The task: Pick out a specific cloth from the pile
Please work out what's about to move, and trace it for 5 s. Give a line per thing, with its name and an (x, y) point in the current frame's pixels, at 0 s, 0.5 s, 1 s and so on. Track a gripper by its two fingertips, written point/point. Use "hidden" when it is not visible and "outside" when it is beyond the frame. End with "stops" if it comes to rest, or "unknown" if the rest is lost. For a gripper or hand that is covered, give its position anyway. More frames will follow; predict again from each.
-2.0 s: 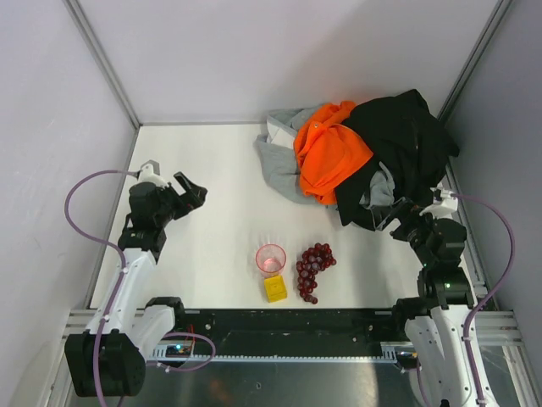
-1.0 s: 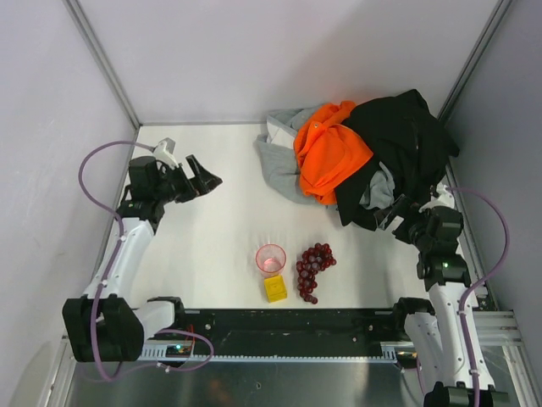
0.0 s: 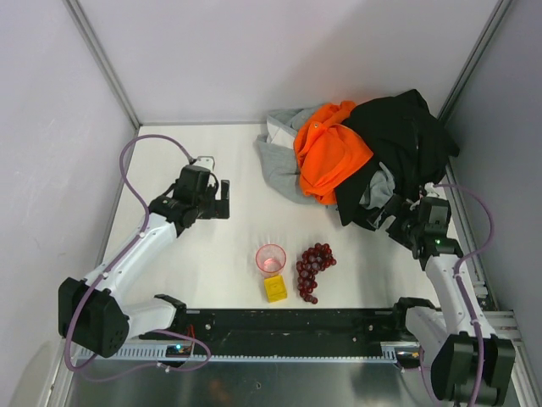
orange cloth: (330, 153) (330, 153) (330, 153) (329, 153) (326, 149) (322, 138) (310, 129) (301, 129) (302, 131) stops
gray cloth: (315, 161) (315, 161) (315, 161) (315, 161) (313, 158) (313, 154) (318, 153) (322, 153) (326, 155) (330, 156) (330, 156)
black cloth: (398, 154) (398, 154) (398, 154) (397, 153) (393, 145) (390, 136) (384, 129) (384, 129) (389, 132) (394, 135) (397, 137)
robot's left gripper: (197, 208)/(226, 209) (197, 208)/(226, 209) (198, 208)/(227, 209) (198, 207)/(227, 208) (197, 206)/(227, 207) (197, 205)/(226, 206) (197, 206)/(226, 206) (198, 207)/(227, 208) (197, 205)/(227, 206) (196, 198)/(226, 198) (201, 199)/(230, 199)
robot's right gripper: (369, 218)/(391, 232) (366, 203)/(382, 221) (365, 199)/(377, 216) (364, 203)/(365, 205) (361, 185)/(363, 187) (362, 147)/(364, 149) (360, 109)/(362, 110) (364, 123)/(366, 125) (366, 133)/(368, 134) (375, 132)/(391, 147) (388, 137)/(410, 152)

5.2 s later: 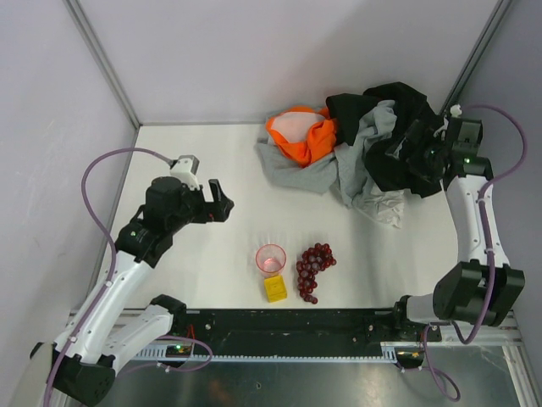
black cloth: (398, 138) (399, 137) (401, 136) (401, 135) (401, 133) (400, 127) (397, 117) (394, 114) (395, 119) (395, 122) (398, 125)
robot's left gripper: (205, 203)/(233, 203) (209, 207)/(236, 208) (210, 210)/(238, 211) (211, 211)/(238, 212) (211, 212)/(239, 212) (211, 212)/(239, 212) (211, 212)/(239, 212) (211, 211)/(239, 212) (211, 211)/(239, 212) (211, 210)/(239, 211) (222, 194)/(247, 194)
robot's right gripper: (387, 152)/(410, 167) (373, 176)/(400, 187) (360, 186)/(387, 195) (355, 192)/(379, 199) (360, 186)/(363, 187) (363, 177)/(364, 177) (376, 131)/(376, 132) (390, 124)/(390, 125) (386, 143)/(386, 143) (383, 143)/(388, 146) (382, 139)/(406, 149)

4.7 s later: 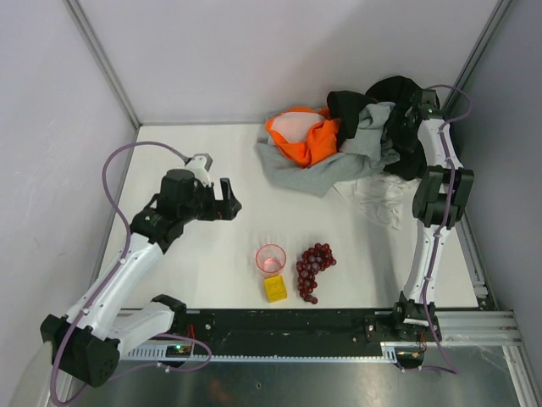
white cloth: (378, 192) (378, 192) (378, 192) (378, 192) (378, 192) (378, 192) (386, 192) (391, 194) (392, 195) stops
orange cloth: (303, 136) (302, 136) (302, 136) (302, 136) (300, 134) (301, 128) (315, 118) (323, 123) stops
gray cloth: (332, 153) (334, 152) (334, 151) (334, 150) (333, 149) (333, 148) (343, 144) (347, 146) stops
black cloth: (395, 123) (399, 126) (404, 128) (409, 130) (411, 131) (413, 131) (425, 131) (431, 132) stops
robot's left gripper: (214, 205)/(241, 206) (225, 196)/(249, 195) (239, 209)/(263, 204) (251, 225)/(278, 225) (248, 220)/(275, 221) (245, 214)/(273, 215) (249, 212)/(276, 214) (268, 213)/(294, 213) (312, 208)/(336, 206) (345, 214)/(368, 210) (373, 208)/(391, 203)
robot's right gripper: (380, 143)/(395, 150) (384, 140)/(410, 150) (370, 170)/(397, 180) (330, 182)/(354, 190) (307, 187)/(326, 196) (316, 163)/(317, 164) (361, 129)/(362, 129) (365, 147)/(365, 147) (366, 152)/(367, 152) stops

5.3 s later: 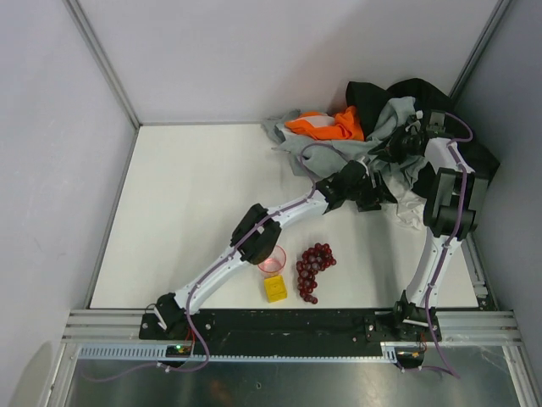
white cloth: (396, 198) (398, 198) (396, 198) (394, 198) (395, 199) (395, 199) (395, 200) (390, 202) (385, 206) (380, 209) (376, 210)
orange cloth: (325, 125) (325, 125) (324, 127) (322, 130) (322, 131) (322, 131) (321, 131) (321, 131) (319, 132) stops
black cloth: (431, 135) (431, 135) (429, 136) (427, 137) (426, 138) (424, 138) (423, 138) (423, 139) (422, 141) (420, 143) (421, 146)
robot's left gripper: (382, 208)/(397, 202) (393, 201)/(394, 201) (379, 213)/(379, 213) (360, 220)/(370, 219) (371, 212)/(387, 207) (389, 212)/(403, 207) (402, 212)/(402, 212) (385, 216)/(385, 216) (354, 218)/(363, 217) (355, 223)/(377, 220) (372, 220)/(385, 217)
robot's right gripper: (371, 153)/(372, 154) (372, 152)/(373, 154) (378, 149)/(379, 151) (387, 144)/(394, 156) (396, 163)/(410, 176) (409, 184)/(422, 198) (414, 184)/(427, 199) (414, 182)/(427, 197) (408, 185)/(421, 199) (408, 184)/(421, 198) (399, 184)/(413, 198)

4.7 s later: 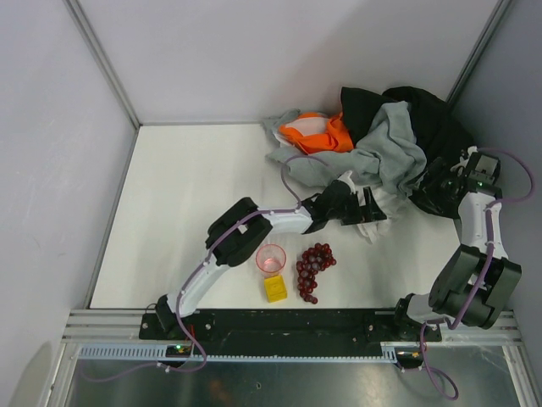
white cloth: (379, 210) (374, 210) (369, 210) (366, 210) (359, 213) (356, 214) (356, 204) (313, 188) (226, 171) (189, 166) (180, 167)
gray cloth: (356, 153) (352, 153) (348, 153) (342, 153) (340, 150) (340, 150) (342, 151) (344, 153) stops
robot's left gripper: (365, 220)/(386, 217) (373, 221)/(375, 221) (361, 221)/(362, 221) (353, 220)/(354, 220) (344, 222)/(344, 222) (336, 225)/(337, 225) (330, 199)/(331, 200) (289, 155)/(290, 156) (217, 108)/(217, 108) (157, 89)/(158, 89) (141, 89)/(142, 88)
robot's right gripper: (405, 184)/(418, 198) (391, 185)/(405, 197) (360, 188)/(371, 199) (347, 181)/(355, 192) (353, 170)/(357, 182) (356, 164)/(360, 177) (362, 171)/(368, 183) (368, 174)/(374, 186) (370, 174)/(377, 186) stops

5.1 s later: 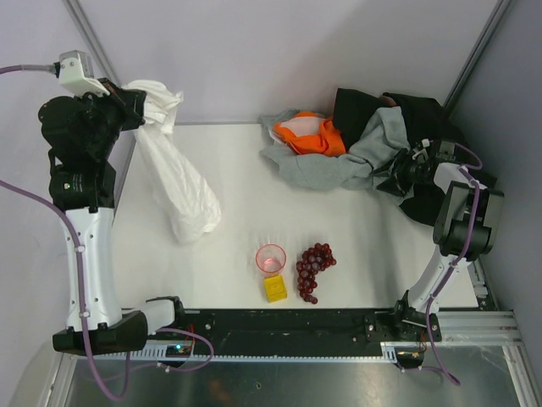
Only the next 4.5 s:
white cloth: (176, 167) (175, 185) (175, 205) (178, 213) (182, 213) (183, 211) (182, 211) (182, 211) (175, 209) (175, 209)
robot's left gripper: (140, 91)/(141, 91) (158, 139)/(158, 138) (173, 185)/(174, 184) (187, 208)/(187, 208) (193, 216)/(194, 215) (185, 222)/(200, 203) (191, 225)/(206, 206) (194, 223)/(214, 210) (205, 213)/(234, 214) (190, 206)/(221, 209)
robot's right gripper: (371, 174)/(379, 187) (370, 176)/(378, 188) (368, 181)/(376, 193) (367, 183)/(375, 195) (362, 189)/(372, 201) (353, 202)/(365, 213) (344, 208)/(361, 220) (340, 208)/(363, 214) (354, 210)/(381, 212) (365, 213)/(393, 214)

